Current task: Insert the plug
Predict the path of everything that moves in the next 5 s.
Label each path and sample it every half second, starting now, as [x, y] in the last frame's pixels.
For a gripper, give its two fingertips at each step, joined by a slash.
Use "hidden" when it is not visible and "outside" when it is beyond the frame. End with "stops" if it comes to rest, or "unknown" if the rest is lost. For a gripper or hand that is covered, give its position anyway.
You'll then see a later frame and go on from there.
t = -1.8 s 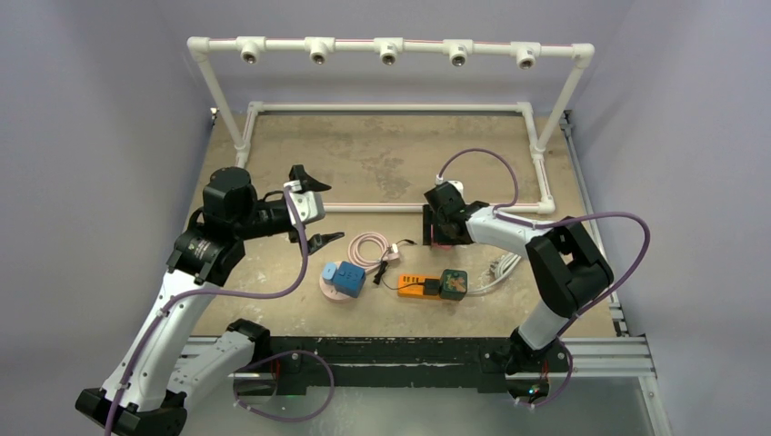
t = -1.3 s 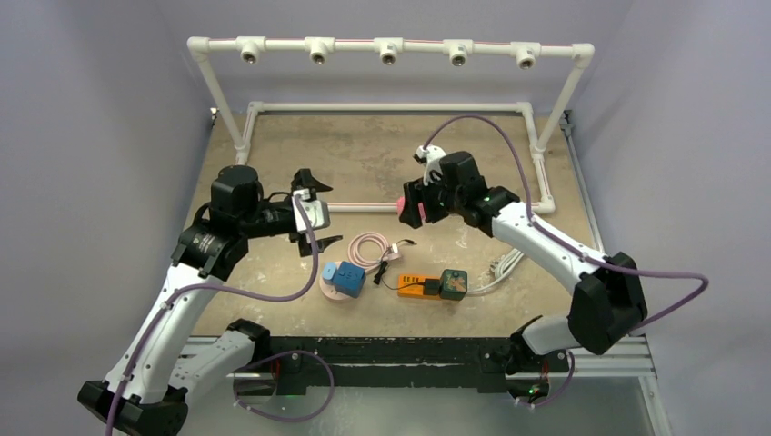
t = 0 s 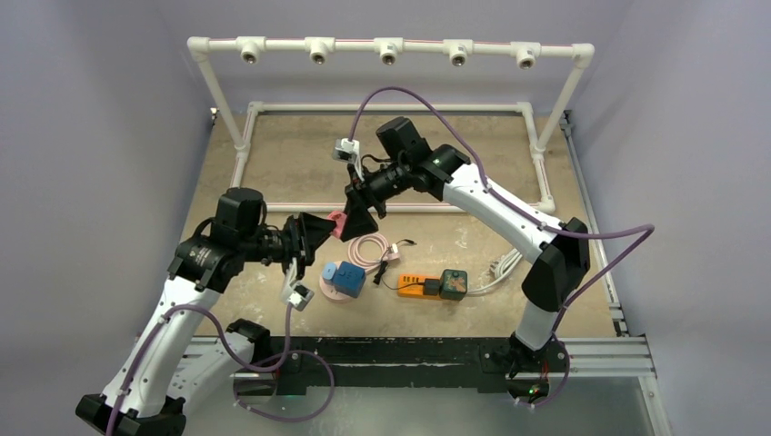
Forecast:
pink plug adapter: [339, 224] [340, 218] [341, 208] [340, 201] [336, 203] [340, 186] [326, 192] [324, 197] [337, 205] [337, 209] [343, 207]
robot's left gripper: [337, 228]/[334, 233] [335, 231]/[334, 232] [335, 215]/[335, 216] [335, 211]/[334, 212] [335, 208]/[332, 212] [317, 189]/[326, 227] [316, 169]/[341, 207] [315, 175]/[336, 207] [322, 187]/[337, 214] [328, 197]/[332, 204] [332, 202]/[335, 208]
robot's right gripper: [341, 237]/[343, 220] [345, 237]/[347, 218] [363, 215]/[362, 205] [353, 197]/[352, 195] [349, 196]/[349, 196] [351, 169]/[351, 169] [332, 188]/[332, 187] [333, 188]/[333, 188] [343, 196]/[343, 195] [341, 199]/[341, 199] [349, 198]/[349, 197]

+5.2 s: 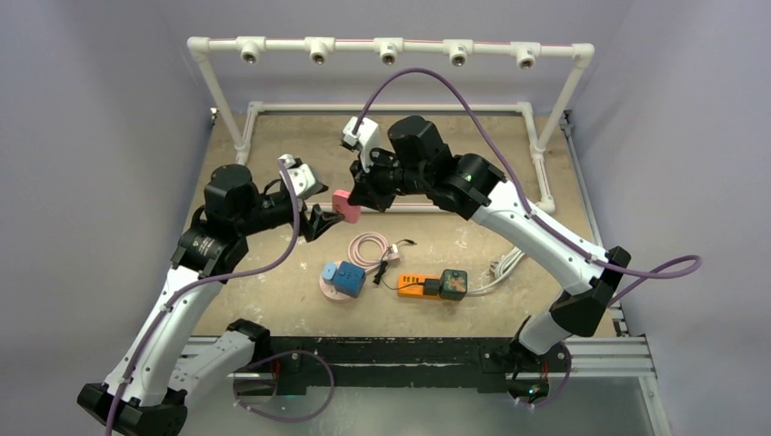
pink plug adapter: [346, 206] [342, 206] [346, 212] [356, 218] [362, 226] [360, 237] [359, 240] [362, 241] [362, 243] [361, 243] [374, 217]
robot's left gripper: [332, 191]/[344, 214] [335, 193]/[343, 207] [337, 201]/[342, 213] [344, 224]/[345, 229] [344, 212]/[348, 248] [348, 234]/[347, 246] [346, 248]/[346, 248] [347, 232]/[341, 264] [355, 227]/[352, 241] [354, 236]/[354, 238] [362, 212]/[361, 214]
robot's right gripper: [350, 197]/[350, 197] [343, 196]/[343, 195] [348, 201]/[349, 201] [366, 208]/[367, 207] [367, 215]/[367, 214] [364, 227]/[364, 226] [364, 230]/[364, 229] [366, 232]/[366, 231] [362, 235]/[362, 234] [355, 235]/[356, 222] [368, 241]/[373, 203]

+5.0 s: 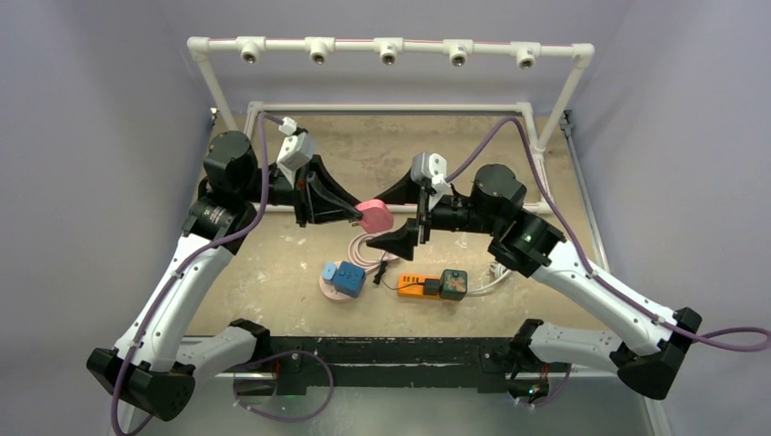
pink plug adapter: [375, 216] [373, 214] [370, 214] [370, 214] [373, 215] [387, 218] [398, 225] [411, 218] [415, 212] stops
round pink socket with blue adapters: [342, 281] [342, 281] [342, 281] [342, 281] [342, 281] [342, 281] [342, 281] [343, 280] [349, 278] [363, 277] [365, 277]
robot's left gripper: [362, 211]/[361, 213] [362, 210]/[361, 212] [361, 213]/[361, 215] [361, 212]/[361, 214] [362, 204]/[360, 222] [347, 244]/[340, 278] [348, 256]/[338, 290] [352, 267]/[348, 287] [357, 265]/[361, 284] [365, 260]/[375, 276] [366, 258]/[381, 278]
robot's right gripper: [367, 241]/[373, 203] [359, 236]/[359, 214] [358, 223]/[358, 218] [357, 230]/[356, 219] [359, 226]/[359, 220] [379, 226]/[381, 221] [391, 230]/[393, 227] [402, 222]/[406, 219] [407, 214]/[410, 211] stops

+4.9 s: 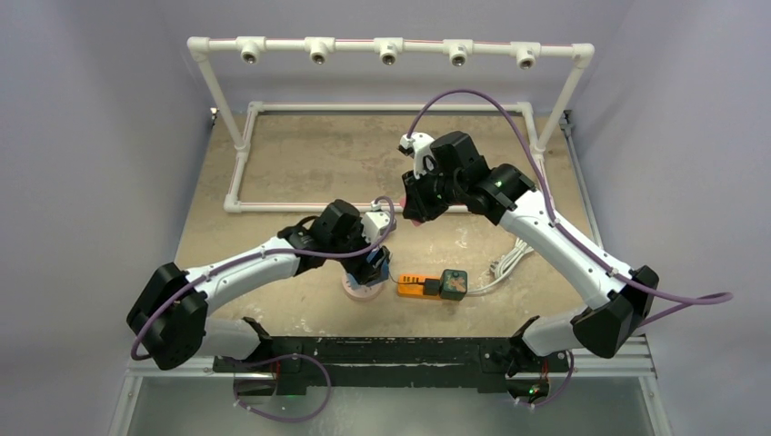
pink plug adapter: [413, 210] [411, 222] [394, 249] [390, 252] [385, 253] [384, 255] [384, 255] stops
robot's left gripper: [367, 258]/[381, 276] [360, 229]/[378, 258] [341, 236]/[351, 254] [346, 249]/[349, 271] [356, 252]/[351, 272] [360, 270]/[354, 280] [363, 266]/[357, 275] [362, 268]/[358, 274] stops
robot's right gripper: [405, 213]/[408, 210] [398, 224]/[402, 222] [383, 252]/[387, 250] [380, 253]/[384, 252] [375, 252]/[379, 251] [375, 255]/[380, 253] [376, 255]/[380, 254] [375, 259]/[379, 258] stops

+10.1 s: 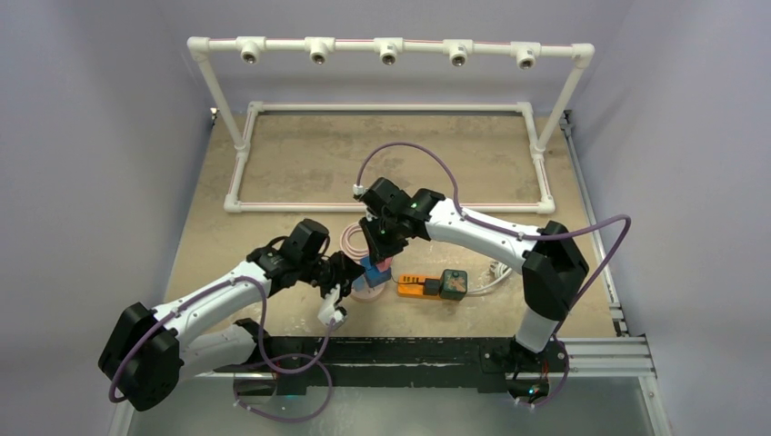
robot's left gripper: [364, 274]/[364, 274] [364, 274]/[364, 274] [364, 274]/[364, 274] [365, 274]/[365, 274] [365, 274]/[365, 274] [364, 274]/[364, 274] [364, 274]/[364, 274] [364, 275]/[364, 275] [364, 275]/[364, 275] [360, 275]/[360, 275] [350, 232]/[339, 265]
robot's right gripper: [372, 263]/[376, 261] [373, 264]/[377, 262] [375, 264]/[379, 262] [367, 266]/[383, 258] [374, 264]/[389, 257] [376, 256]/[378, 254] [376, 256]/[380, 254] [377, 257]/[380, 255] [377, 258]/[380, 256] [371, 262]/[401, 244] [391, 216]/[424, 205]

